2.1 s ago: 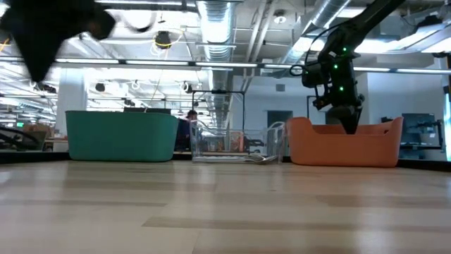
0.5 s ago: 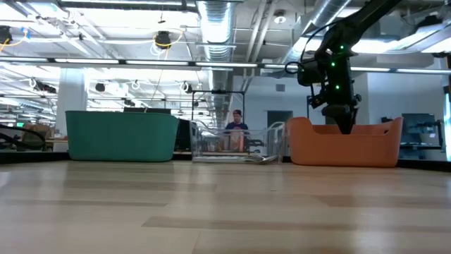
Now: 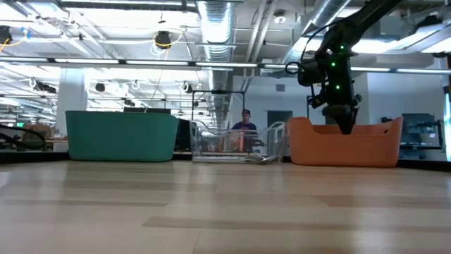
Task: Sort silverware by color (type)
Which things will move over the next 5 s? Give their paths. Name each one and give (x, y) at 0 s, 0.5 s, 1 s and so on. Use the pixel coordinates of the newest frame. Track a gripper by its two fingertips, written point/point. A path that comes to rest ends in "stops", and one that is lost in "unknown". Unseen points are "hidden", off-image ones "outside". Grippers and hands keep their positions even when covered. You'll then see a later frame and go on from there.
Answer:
silver table knife: hidden hidden hidden hidden (30, 88) (123, 80) (166, 72) (209, 64) (238, 88) (227, 93) (227, 119)
robot's left gripper: outside outside outside outside (6, 92)/(6, 92) (128, 79)/(128, 79) (185, 47)/(185, 46) (205, 52)/(205, 52) (242, 83)/(242, 83) (222, 94)/(223, 94) (221, 123)/(221, 123)
robot's right gripper: (347, 136)/(350, 133) (347, 136)/(350, 133) (346, 136)/(349, 133) (346, 136)/(349, 133) (347, 131)/(350, 128) (308, 90)/(312, 91) (272, 34)/(274, 44) (268, 30)/(270, 39) stops

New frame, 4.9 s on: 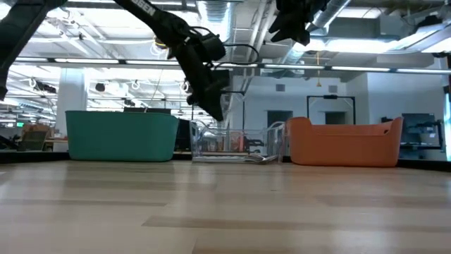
silver table knife: (226, 113) (230, 144) (232, 156) stops
robot's left gripper: (221, 120)/(221, 120) (222, 123)/(225, 123) (224, 77)/(229, 73) outside (126, 8)/(132, 1) (137, 44)/(142, 37) (135, 75)/(140, 69) (129, 99)/(135, 93) (115, 126)/(120, 122) (100, 142)/(104, 139) (110, 117)/(114, 111)
robot's right gripper: (269, 31)/(271, 41) (269, 31)/(271, 41) (277, 16)/(279, 26) outside outside/(342, 6) (343, 48)/(341, 58) (348, 64)/(344, 74) (348, 80)/(345, 90) (344, 91)/(344, 98) (344, 91)/(343, 97) (351, 70)/(347, 79)

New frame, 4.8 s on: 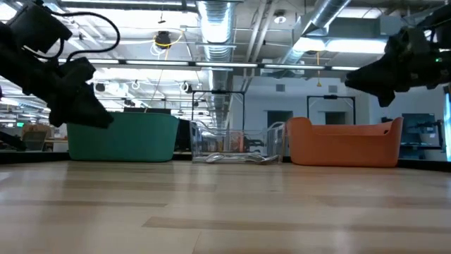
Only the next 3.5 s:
robot's left gripper: (107, 127)/(112, 123) (112, 103)/(116, 96) (120, 84)/(122, 74) stops
robot's right gripper: (347, 77)/(345, 84) (357, 64)/(350, 74) stops

